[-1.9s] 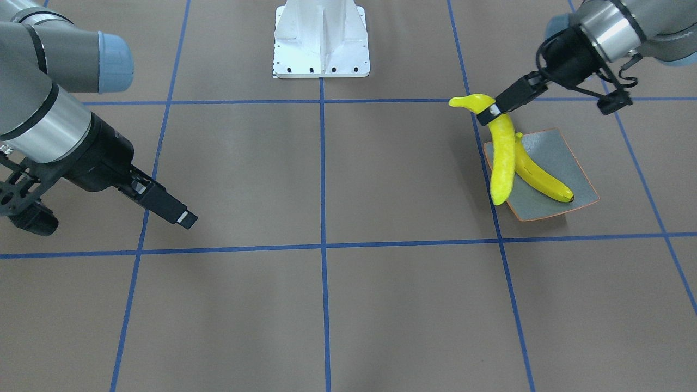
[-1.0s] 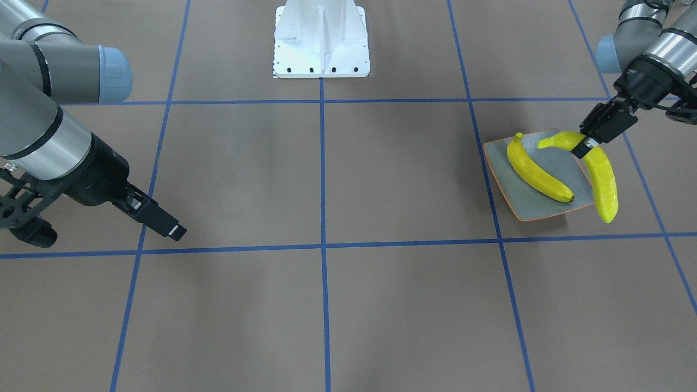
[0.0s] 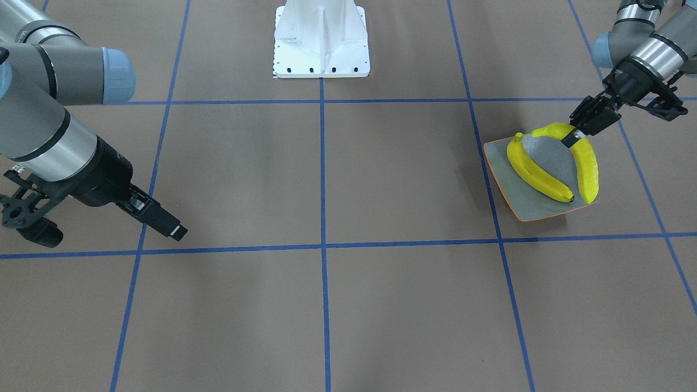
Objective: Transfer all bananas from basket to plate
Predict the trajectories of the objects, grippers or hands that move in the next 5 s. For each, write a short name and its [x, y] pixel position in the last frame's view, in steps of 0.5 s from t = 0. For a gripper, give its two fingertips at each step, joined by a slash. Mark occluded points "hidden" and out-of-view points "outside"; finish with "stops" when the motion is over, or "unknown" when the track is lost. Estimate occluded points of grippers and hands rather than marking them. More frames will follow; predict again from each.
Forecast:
yellow banana: [580, 158] [571, 159] [561, 160] [555, 161] [553, 163] stops
robot's left gripper: [559, 142]/[563, 146] [557, 140]/[561, 145] [556, 141]/[559, 147] [558, 136]/[566, 148] [551, 141]/[559, 152] [555, 159]/[561, 171] [569, 183]/[567, 197] [564, 188]/[562, 202] stops
robot's right gripper: [183, 235]/[151, 213] [179, 235]/[148, 213] [178, 235]/[147, 213] [177, 235]/[146, 213] [163, 237]/[132, 216] [87, 244]/[51, 228] outside outside outside outside outside

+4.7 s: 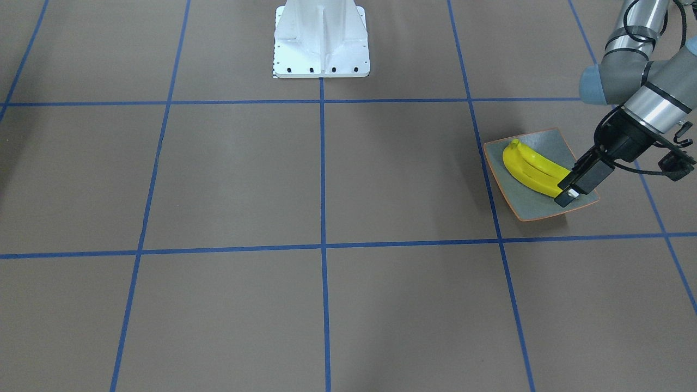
robot's left gripper: [561, 191]/[558, 204] [561, 191]/[557, 204] [561, 191]/[557, 203] [561, 191]/[556, 202] [561, 191]/[557, 202] [562, 191]/[557, 202] [562, 191]/[557, 203] [561, 191]/[557, 203] [561, 194]/[555, 205] [559, 201]/[549, 210] [543, 200]/[530, 205]
robot's right gripper: outside outside outside outside outside outside outside outside outside outside [99, 198]/[81, 212]

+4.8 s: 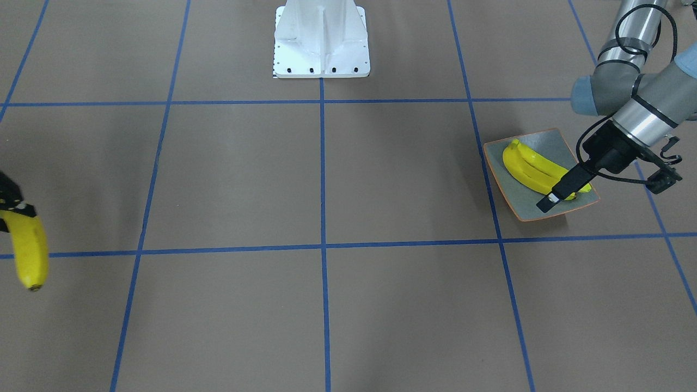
yellow banana: [25, 241] [125, 217] [224, 194] [287, 176] [312, 165] [329, 157] [340, 151] [344, 148] stops
robot's left gripper: [552, 202]/[540, 209] [515, 192]/[501, 192] [471, 179]/[457, 180] [451, 173]/[435, 173] [423, 169]/[404, 169] [390, 159]/[367, 157] [372, 157]/[348, 156] [368, 158]/[343, 156] [364, 158]/[339, 157] [358, 161]/[335, 161] [354, 162]/[335, 162]
robot's right gripper: [34, 212]/[13, 226] [174, 174]/[158, 189] [255, 167]/[239, 180] [299, 164]/[281, 175] [323, 153]/[306, 162] [337, 143]/[320, 153] [349, 138]/[333, 148] stops

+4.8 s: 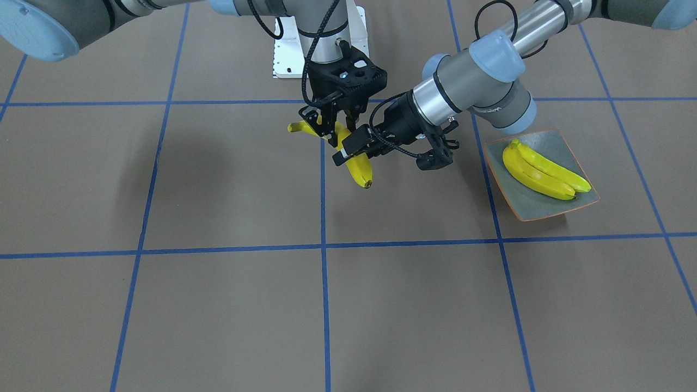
yellow banana: [344, 147] [344, 147] [345, 148] [347, 149] [370, 154] [401, 160] [453, 170] [502, 180] [538, 188] stops
robot's left gripper: [355, 162]/[335, 162] [353, 162]/[336, 162] [352, 162]/[339, 162] [353, 162]/[340, 163] [359, 164]/[346, 165] [393, 171]/[381, 173] [466, 182]/[456, 186] [519, 193]/[509, 196] [546, 200]/[537, 204] [550, 200]/[541, 205] [553, 198]/[545, 203]
robot's right gripper: [351, 135]/[335, 145] [351, 135]/[335, 145] [351, 135]/[335, 145] [364, 124]/[327, 144] [363, 115]/[324, 137] [325, 126]/[280, 149] [255, 156]/[206, 178] [240, 165]/[191, 186] stops

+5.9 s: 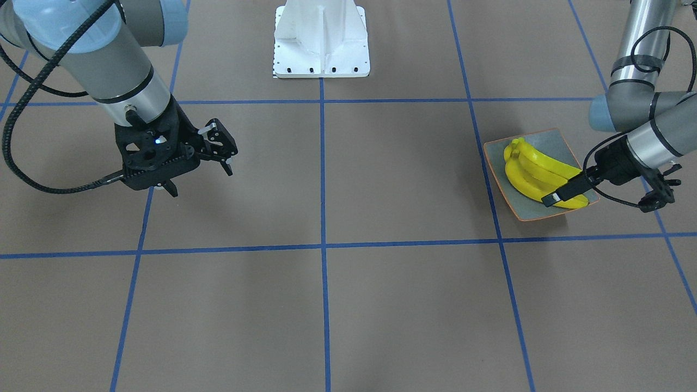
robot's left gripper: [561, 193]/[544, 203] [557, 200]/[539, 210] [553, 205]/[535, 214] [548, 205]/[531, 214] [546, 207]/[529, 216] [543, 208]/[525, 217] stops
robot's right gripper: [228, 173]/[179, 193] [114, 200]/[59, 218] outside outside outside outside outside outside outside outside outside

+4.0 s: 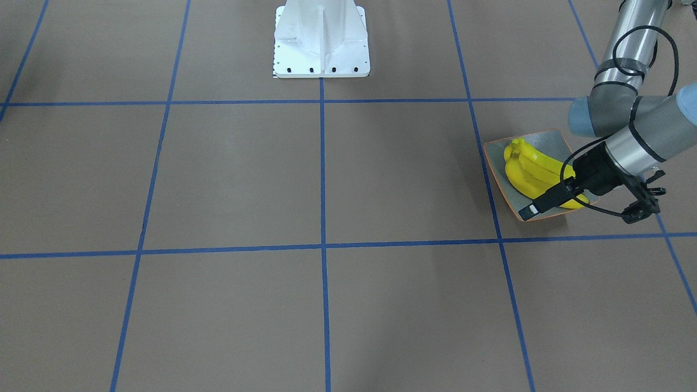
yellow banana: hidden hidden hidden hidden hidden hidden hidden hidden hidden [71, 237] [166, 214]
robot's left gripper: [540, 208]/[521, 217] [539, 207]/[521, 216] [539, 207]/[521, 215] [540, 206]/[521, 215] [540, 206]/[522, 214] [541, 205]/[522, 214] [539, 204]/[520, 213] [537, 204]/[518, 212] [536, 203]/[517, 212] [518, 207]/[500, 218] [491, 210]/[476, 226]
robot's right gripper: outside outside outside outside outside outside outside outside outside [111, 206]/[89, 209] [206, 181]/[188, 184]

